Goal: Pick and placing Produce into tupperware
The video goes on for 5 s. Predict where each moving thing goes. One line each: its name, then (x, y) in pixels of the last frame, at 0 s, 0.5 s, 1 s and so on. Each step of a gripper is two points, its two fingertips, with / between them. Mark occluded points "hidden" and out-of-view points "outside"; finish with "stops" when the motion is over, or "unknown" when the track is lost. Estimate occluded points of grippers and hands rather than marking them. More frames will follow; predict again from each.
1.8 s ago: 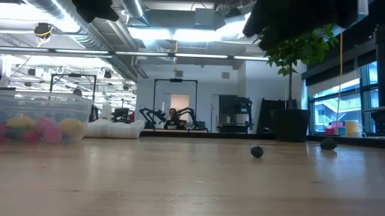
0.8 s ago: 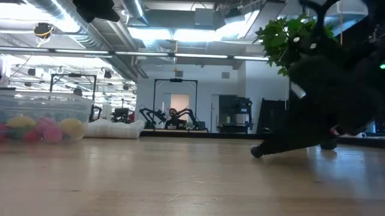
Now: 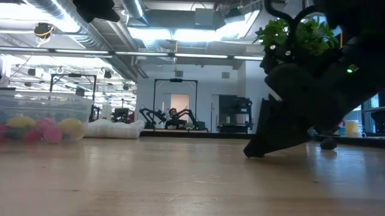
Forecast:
small dark blueberry: (257, 152) (257, 152) (252, 151) (214, 127) (145, 63) hidden hidden hidden hidden hidden hidden
robot's left gripper: (119, 19)/(113, 7) (119, 19)/(113, 7) (119, 19)/(113, 7) (119, 19)/(113, 8) (123, 8)/outside outside outside outside outside outside outside
robot's right gripper: (245, 157)/(253, 156) (251, 164)/(257, 162) (253, 165)/(256, 164) (215, 142)/(218, 143) (137, 62)/(140, 65) (115, 7)/(118, 12) outside outside outside outside outside

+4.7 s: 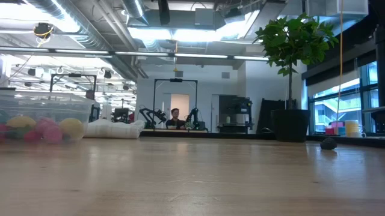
small dark blueberry: hidden hidden hidden hidden hidden hidden hidden hidden hidden (65, 46) (53, 70)
robot's left gripper: outside outside outside outside outside outside outside outside (92, 13)/(92, 12) (63, 48)/(62, 47) (54, 61)/(54, 60)
robot's right gripper: outside outside outside outside outside outside outside outside outside/(121, 9) outside/(125, 19) outside/(126, 20)

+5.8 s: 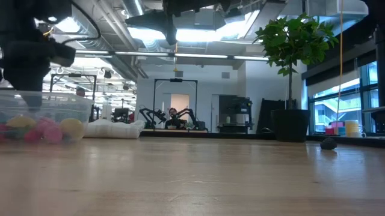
small dark blueberry: (34, 107) (38, 114) hidden hidden hidden hidden hidden hidden hidden hidden hidden
robot's left gripper: (37, 109)/(37, 108) (41, 115)/(42, 114) (79, 79)/(80, 76) (128, 7)/(127, 3) (139, 19)/(139, 18) (149, 21)/(150, 17) (156, 26)/(158, 20) (156, 25)/(158, 19) (157, 24)/(158, 20) stops
robot's right gripper: outside/(126, 20) outside/(126, 21) outside/(156, 14) outside/(222, 9) (292, 52)/(301, 64) (323, 112)/(336, 117) (320, 125)/(332, 131) (319, 133)/(329, 139) (324, 149)/(334, 151) (326, 151)/(332, 153) (327, 152)/(332, 153)

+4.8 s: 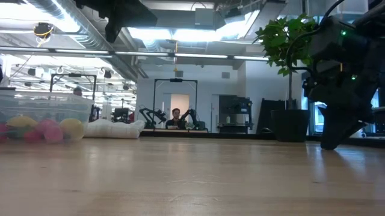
dark blackberry: (328, 144) (328, 144) (321, 138) (301, 123) (277, 89) (246, 49) (221, 21) (205, 22) (179, 7) (170, 3) (169, 6)
robot's left gripper: (157, 23)/(157, 22) (157, 23)/(157, 22) (157, 24)/(157, 21) (156, 25)/(158, 20) (156, 26)/(158, 19) (156, 26)/(158, 19) (156, 25)/(158, 18) (157, 23)/(159, 17) outside outside outside
robot's right gripper: (327, 152)/(331, 153) (328, 152)/(332, 153) (327, 152)/(331, 153) (306, 132)/(310, 134) (270, 90)/(273, 94) (236, 45)/(239, 53) (215, 13)/(217, 22) (198, 20)/(199, 29) outside/(175, 7) outside/(163, 3) outside/(165, 9)

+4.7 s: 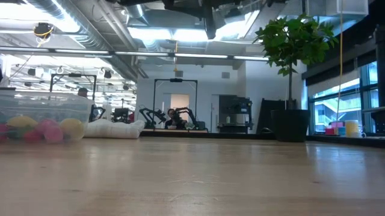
robot's right gripper: outside/(164, 4) (163, 4)/(166, 14) outside/(165, 9) outside outside outside outside outside outside outside/(164, 3) outside

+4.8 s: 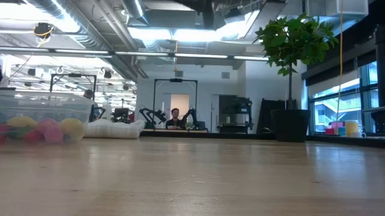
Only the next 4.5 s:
dark blackberry: hidden hidden (134, 15) (101, 42) (52, 81) (39, 90) (41, 100) (45, 109) hidden hidden
robot's left gripper: outside outside (157, 2)/(157, 1) (110, 43)/(110, 41) (51, 85)/(51, 83) (41, 91)/(43, 90) (42, 102)/(45, 103) (45, 110)/(50, 112) (46, 108)/(52, 110) (86, 64)/(89, 61)
robot's right gripper: outside outside/(170, 2) (192, 13)/(202, 38) (195, 25)/(207, 46) (195, 29)/(207, 49) (195, 29)/(207, 49) (195, 29)/(207, 49) (196, 29)/(207, 49) (197, 31)/(208, 50) (205, 20)/(208, 43)

